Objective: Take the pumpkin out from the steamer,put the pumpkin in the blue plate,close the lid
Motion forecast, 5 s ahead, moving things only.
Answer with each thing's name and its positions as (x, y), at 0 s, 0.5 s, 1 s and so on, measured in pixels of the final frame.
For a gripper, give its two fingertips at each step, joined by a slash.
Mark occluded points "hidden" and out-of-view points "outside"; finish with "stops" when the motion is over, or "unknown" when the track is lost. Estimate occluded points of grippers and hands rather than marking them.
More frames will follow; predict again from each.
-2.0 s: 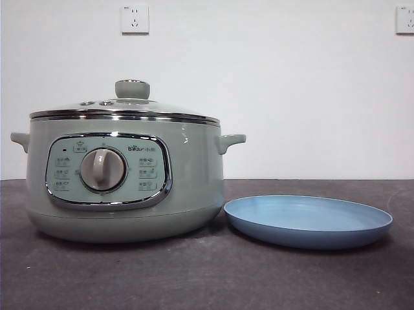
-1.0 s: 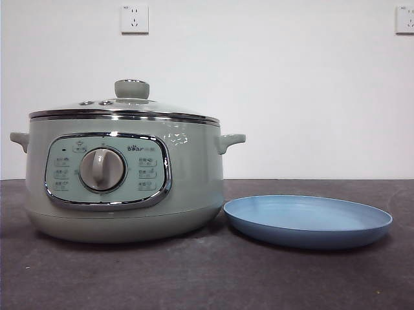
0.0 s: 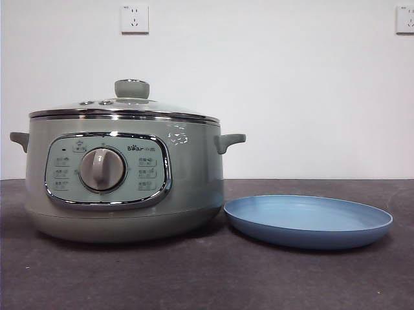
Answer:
glass steamer lid with knob: (125, 106) (125, 106) (125, 106) (125, 106) (125, 106) (125, 106) (113, 61) (73, 6) hidden hidden hidden
left gripper: outside (49, 5)/(70, 0) (106, 40)/(136, 19) (118, 94)/(156, 85) (119, 101)/(156, 96) (122, 99)/(152, 97) (109, 45)/(138, 45) outside outside outside outside
right gripper: outside outside outside outside outside outside outside (310, 0)/(340, 40) (205, 14)/(253, 58) (131, 41)/(187, 66) (92, 108)/(150, 117)

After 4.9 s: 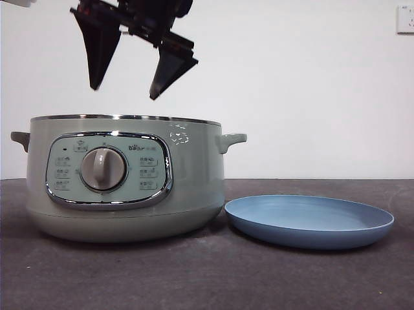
glass steamer lid with knob: hidden hidden hidden hidden hidden hidden hidden (76, 12) (110, 79) (125, 105) (126, 106)
orange pumpkin with green stem: hidden hidden (276, 23) (316, 11) (330, 66) (316, 165) (316, 202) stops
left gripper: outside outside outside outside outside outside outside outside (109, 63)/(139, 63) (123, 98)/(152, 97) (121, 99)/(157, 97)
right gripper: (94, 89)/(153, 99) (102, 149)/(159, 156) (205, 64)/(253, 64) (288, 11)/(337, 10) (299, 66)/(350, 63) (285, 168)/(332, 162) (277, 205)/(331, 199) (275, 129)/(334, 133) (305, 6)/(367, 26) (356, 0)/(400, 17) (343, 0)/(401, 18)

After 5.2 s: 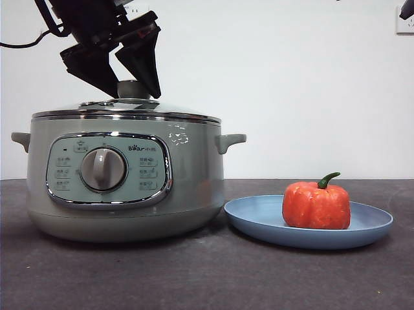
left gripper: (120, 100)/(158, 98) (97, 24)/(107, 20) (48, 14)/(51, 10) (40, 22)/(44, 17) (23, 25)/(28, 20) outside outside outside outside outside outside
right gripper: (338, 0)/(402, 18) outside (365, 25)/(367, 29) (364, 32)/(368, 37) (369, 42)/(373, 48) (369, 44)/(373, 50) (369, 44)/(373, 50) (369, 44)/(373, 50) (370, 44)/(374, 50) (371, 45)/(375, 50) outside

